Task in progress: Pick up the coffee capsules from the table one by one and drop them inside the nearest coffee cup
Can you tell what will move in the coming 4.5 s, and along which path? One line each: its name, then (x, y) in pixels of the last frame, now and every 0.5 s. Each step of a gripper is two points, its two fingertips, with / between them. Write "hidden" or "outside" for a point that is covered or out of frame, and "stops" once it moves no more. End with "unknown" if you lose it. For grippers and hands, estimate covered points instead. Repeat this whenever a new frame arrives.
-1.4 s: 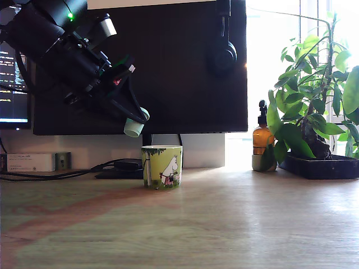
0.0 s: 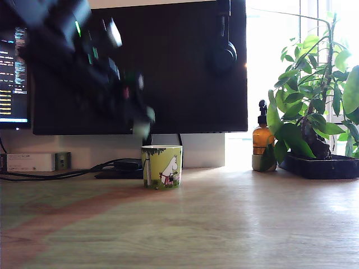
pale green coffee capsule: (144, 123) (154, 130) (160, 133) (160, 132) hidden hidden hidden hidden hidden hidden
gripper: (141, 127)/(150, 125) (154, 118)/(163, 115) (159, 133)/(168, 132) (159, 134)/(167, 133) (154, 136)/(170, 133) (153, 139)/(171, 135) (160, 145)/(161, 145) (134, 105)/(134, 105) (61, 102)/(62, 102) (3, 79)/(3, 79)

